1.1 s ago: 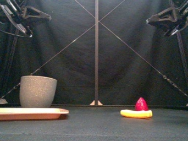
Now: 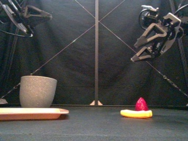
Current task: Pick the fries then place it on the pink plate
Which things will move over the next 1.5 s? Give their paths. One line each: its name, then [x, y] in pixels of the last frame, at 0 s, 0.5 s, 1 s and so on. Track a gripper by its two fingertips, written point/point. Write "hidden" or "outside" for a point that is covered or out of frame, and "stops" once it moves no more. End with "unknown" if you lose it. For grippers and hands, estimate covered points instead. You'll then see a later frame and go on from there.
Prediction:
yellow toy fries: [137, 114] [137, 114] [135, 114] [132, 114]
left gripper: [52, 16]/[51, 19] [52, 19]/[51, 22] [51, 24]/[51, 26] [50, 27]/[50, 29]
right gripper: [135, 46]/[131, 60] [141, 86]/[136, 92] [143, 103]/[138, 107] [135, 111]/[132, 111]

